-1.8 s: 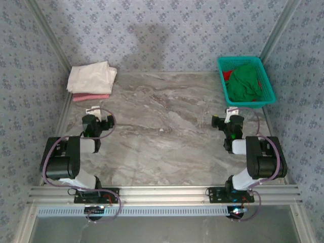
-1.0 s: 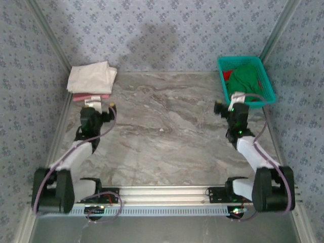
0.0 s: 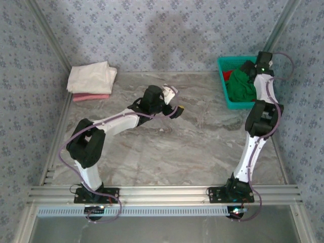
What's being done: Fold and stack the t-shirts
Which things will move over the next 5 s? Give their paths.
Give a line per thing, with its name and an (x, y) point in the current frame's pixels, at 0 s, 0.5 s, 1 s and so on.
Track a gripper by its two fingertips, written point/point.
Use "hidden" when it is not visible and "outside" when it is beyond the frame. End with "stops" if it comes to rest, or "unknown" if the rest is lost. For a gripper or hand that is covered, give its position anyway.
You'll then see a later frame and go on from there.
green t-shirt: (244, 84) (242, 74) (241, 64) (225, 74) (187, 110) (164, 133) (164, 133) (161, 132) (157, 131) stops
robot's left gripper: (170, 96)/(182, 107) (168, 100)/(180, 111) (159, 95)/(173, 103) (132, 84)/(150, 91) (123, 104)/(140, 109) (133, 128)/(148, 135) (134, 131)/(145, 135) (141, 124)/(141, 124) (120, 103)/(122, 103) (122, 122)/(132, 122) (140, 150)/(152, 150)
robot's right gripper: (246, 68)/(257, 78) (244, 78)/(246, 81) (251, 57)/(251, 57) (217, 25)/(218, 25) (202, 79)/(210, 82) (183, 121)/(191, 121) (165, 145)/(172, 142) (171, 135)/(171, 134) (181, 120)/(181, 120) (183, 134)/(188, 134) (181, 142)/(188, 142)

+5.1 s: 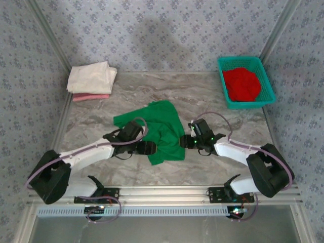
green t-shirt: (155, 130) (155, 130) (155, 130) (155, 130) (155, 130) (155, 130) (155, 130) (154, 130) (149, 128) (144, 125) (140, 123)
robot's left gripper: (143, 149)/(154, 149) (145, 152)/(156, 152) (147, 153)/(152, 153) (132, 128)/(132, 128) (120, 130)/(128, 127) (127, 158)/(134, 157) (127, 144)/(135, 143) (132, 132)/(132, 132) (122, 117)/(122, 117) (121, 109)/(121, 109) (117, 98)/(117, 98)
robot's right gripper: (181, 142)/(188, 142) (182, 144)/(190, 145) (182, 146)/(189, 146) (186, 146)/(187, 146) (185, 142)/(189, 143) (182, 148)/(187, 148) (180, 150)/(186, 150) (169, 161)/(177, 157) (169, 160)/(177, 158) (171, 159)/(176, 159) (161, 140)/(167, 139)

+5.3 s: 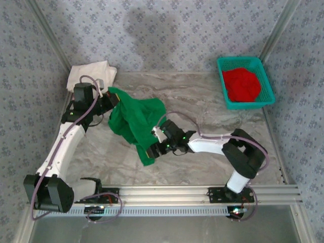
green t-shirt: (138, 122) (138, 121) (143, 96) (157, 61) (160, 61) (172, 106) (173, 119) (170, 122) (168, 126) (167, 124) (161, 119)
robot's left gripper: (118, 98)/(118, 98) (117, 97)/(117, 97) (108, 61)/(108, 61) (110, 16)/(110, 16) (119, 41)/(119, 41) (138, 126)/(138, 127) (118, 141)/(128, 141) (125, 97)/(137, 97) (128, 90)/(138, 90) (137, 86)/(137, 86) (122, 63)/(122, 63)
robot's right gripper: (148, 153)/(157, 148) (160, 147)/(160, 147) (180, 79)/(180, 79) (209, 23)/(209, 22) (205, 48)/(206, 48) (189, 124)/(190, 124) (192, 140)/(200, 137) (197, 102)/(207, 103) (201, 97)/(211, 99) (200, 95)/(209, 98) (199, 88)/(208, 91)

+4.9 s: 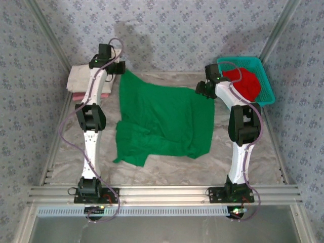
green t-shirt: (163, 120) (154, 114) stops
robot's left gripper: (124, 69)/(124, 69) (113, 59)/(124, 59) (108, 90)/(118, 87) (113, 119)/(122, 115) (100, 147)/(110, 140) (93, 157)/(100, 148) (99, 146)/(100, 145) (99, 140)/(99, 140) stops
robot's right gripper: (199, 91)/(209, 94) (196, 81)/(206, 83) (196, 89)/(202, 90) (196, 96)/(196, 96) (201, 82)/(202, 82) (179, 83)/(182, 84) (196, 134)/(199, 135) (202, 148)/(208, 151) (199, 146)/(205, 150) (192, 137)/(198, 141) (194, 140)/(201, 145)

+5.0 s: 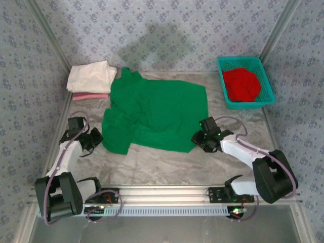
green t-shirt: (154, 113) (154, 112) (149, 109) (148, 108) (148, 108) (148, 108) (148, 108) (152, 110) (160, 115) (163, 123) (164, 116)
robot's left gripper: (101, 139)/(101, 139) (102, 139)/(102, 139) (102, 139)/(102, 139) (102, 138)/(102, 138) (103, 138)/(103, 138) (103, 138)/(103, 138) (102, 137)/(102, 137) (101, 137)/(101, 137) (102, 144)/(102, 144) (104, 149)/(104, 149) (109, 118)/(109, 118)
robot's right gripper: (194, 140)/(201, 145) (192, 139)/(194, 140) (185, 115)/(185, 115) (179, 104)/(186, 107) (174, 108)/(179, 112) (171, 112)/(176, 116) (173, 113)/(173, 113) (187, 115)/(187, 116) (219, 140)/(219, 140) (220, 157)/(220, 157) (221, 147)/(221, 147)

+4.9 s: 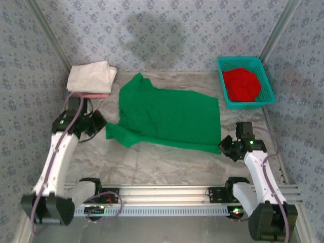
robot's left gripper: (104, 123)/(104, 123) (116, 113)/(116, 113) (125, 91)/(129, 90) (111, 111)/(119, 109) (113, 125)/(120, 122) (111, 124)/(111, 124) (110, 144)/(110, 144) (110, 126)/(116, 124) (132, 132)/(137, 130) (131, 135)/(138, 132) (135, 129)/(135, 129)
robot's right gripper: (220, 149)/(221, 149) (221, 140)/(221, 140) (223, 126)/(226, 129) (210, 121)/(211, 122) (202, 133)/(203, 133) (206, 135)/(206, 136) (210, 139)/(210, 139) (207, 132)/(207, 132) (206, 132)/(206, 133) stops

